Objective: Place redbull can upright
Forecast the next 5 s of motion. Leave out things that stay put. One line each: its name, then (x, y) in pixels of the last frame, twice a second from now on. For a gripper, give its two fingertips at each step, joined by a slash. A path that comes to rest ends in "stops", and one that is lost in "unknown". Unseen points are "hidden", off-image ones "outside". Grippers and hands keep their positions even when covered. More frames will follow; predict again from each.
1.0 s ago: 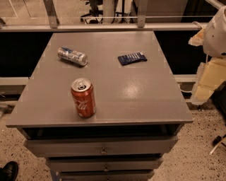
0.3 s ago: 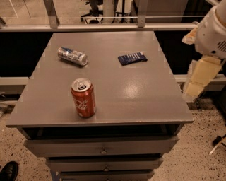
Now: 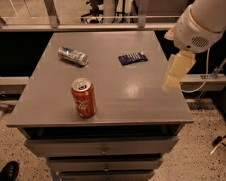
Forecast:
silver and blue redbull can: (73, 57) (73, 57) (73, 57) (73, 57) (73, 57) (73, 57) (73, 57) (73, 57) (73, 57) (74, 56) (76, 50)
robot gripper: (166, 89)/(165, 37) (138, 78)/(141, 31) (110, 72)/(118, 28) (105, 69)/(115, 27) (100, 67)/(112, 25) (80, 60)/(95, 24) (66, 58)/(82, 27) (58, 61)/(74, 33) (55, 66)/(71, 40) (62, 61)/(70, 47) (65, 54)/(70, 44)

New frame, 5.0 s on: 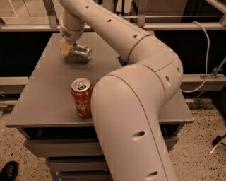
silver and blue redbull can: (76, 50) (83, 39) (90, 34) (97, 35) (107, 40) (117, 45) (128, 52) (132, 56) (133, 61) (133, 63) (132, 64)
robot gripper: (65, 54)/(70, 44) (70, 41)/(77, 31) (76, 34)/(85, 23) (85, 32)/(94, 20) (96, 36)/(106, 25) (107, 40)/(118, 30) (119, 45)/(131, 37) (124, 49)/(136, 42) (125, 53)/(138, 48) (125, 55)/(139, 50) (126, 60)/(144, 51)

